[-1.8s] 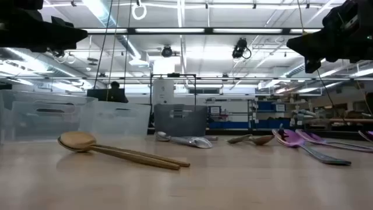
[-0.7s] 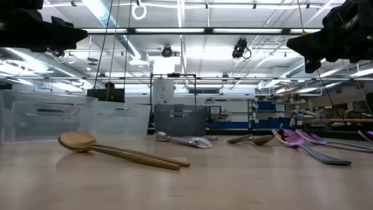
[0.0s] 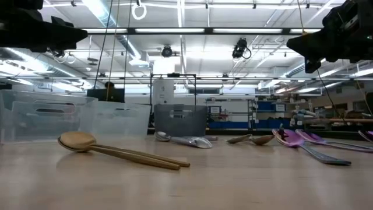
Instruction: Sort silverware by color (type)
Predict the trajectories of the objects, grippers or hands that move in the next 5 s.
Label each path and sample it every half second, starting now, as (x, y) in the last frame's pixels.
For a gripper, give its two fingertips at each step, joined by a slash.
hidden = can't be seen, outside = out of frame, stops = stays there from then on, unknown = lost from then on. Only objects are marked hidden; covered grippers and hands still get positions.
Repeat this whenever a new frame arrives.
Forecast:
robot's left gripper: (86, 34)/(76, 33) (87, 31)/(77, 26) (87, 19)/(78, 11) (89, 20)/(80, 10) (100, 30)/(96, 23) (108, 44)/(105, 36) (102, 55)/(97, 49) (97, 57)/(91, 51) (98, 56)/(91, 49) (100, 56)/(95, 50) (101, 55)/(96, 49)
robot's right gripper: (288, 43)/(286, 45) (288, 43)/(286, 45) (291, 19)/(289, 22) (285, 30)/(284, 33) (270, 46)/(270, 49) (239, 45)/(239, 47) (210, 58)/(211, 60) (208, 83)/(209, 84) (211, 95)/(213, 98) (209, 92)/(214, 96) (207, 101)/(211, 102)

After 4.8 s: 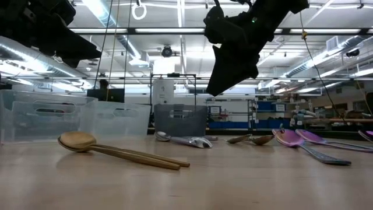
silver spoon: (228, 139) (228, 139) (228, 139) (228, 139) (228, 139) (229, 139) (230, 139) (224, 139) (208, 139) stops
shiny silver utensil: (165, 137) (165, 137) (165, 137) (165, 137) (165, 137) (165, 137) (165, 137) (163, 137) (156, 137) stops
robot's right gripper: (209, 93)/(213, 95) (198, 117)/(204, 117) (196, 120)/(203, 120) (203, 122)/(210, 122) (209, 126)/(216, 125) (217, 142)/(223, 140) (221, 143)/(223, 142) (209, 133)/(209, 133) (198, 121)/(199, 121) (195, 129)/(203, 128) (200, 145)/(208, 144)

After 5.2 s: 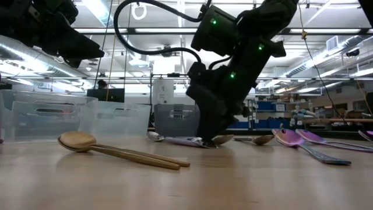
silver spoon: (206, 139) (209, 139) (208, 129) (200, 103) (189, 73) (182, 72) (182, 87) (180, 99) (183, 111) (185, 127) (185, 133)
shiny silver utensil: (156, 137) (139, 137) stops
robot's right gripper: (201, 147)/(207, 146) (205, 145)/(206, 144) (203, 129)/(205, 129) (196, 106)/(198, 106) (183, 71)/(184, 72) (179, 68)/(180, 69) (175, 83)/(176, 84) (179, 99)/(180, 100) (182, 107)/(184, 107) (182, 110)/(186, 110) (179, 92)/(186, 94)

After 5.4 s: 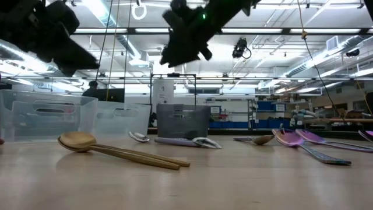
robot's left gripper: (98, 67)/(94, 61) (91, 71)/(86, 64) (86, 77)/(78, 70) (75, 71)/(66, 63) (33, 83)/(14, 75) outside outside (16, 117)/outside (9, 139)/outside outside outside
robot's right gripper: (160, 60)/(167, 64) (144, 46)/(152, 54) (139, 41)/(146, 49) (141, 45)/(148, 50) (145, 55)/(151, 59) (146, 56)/(151, 60) (147, 59)/(152, 62) (146, 59)/(152, 62) stops

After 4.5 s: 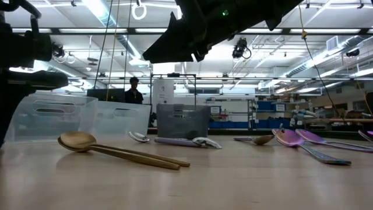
copper-colored spoon: hidden hidden (10, 135) (28, 95) (61, 61) (60, 64) (44, 78) (36, 88) (34, 93) (41, 113) (47, 134)
robot's left gripper: outside outside outside (16, 104)/(14, 104) (64, 68)/(63, 68) (46, 72)/(45, 73) (43, 78)/(41, 78) (38, 89)/(36, 90) (39, 97)/(37, 97) (46, 109)/(37, 111) (49, 104)/(34, 109)
robot's right gripper: (145, 57)/(151, 61) (145, 56)/(151, 60) (145, 56)/(151, 60) (149, 62)/(155, 65) (159, 59)/(165, 61) (158, 57)/(164, 60) (155, 53)/(161, 57) stops

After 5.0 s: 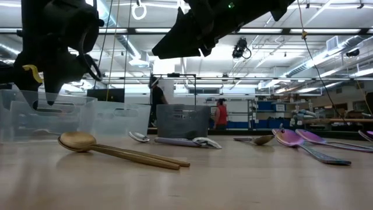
robot's left gripper: (49, 104)/(34, 109) (58, 86)/(45, 90) (61, 71)/(47, 73) (55, 45)/(33, 39) (19, 81)/outside outside outside outside outside outside outside

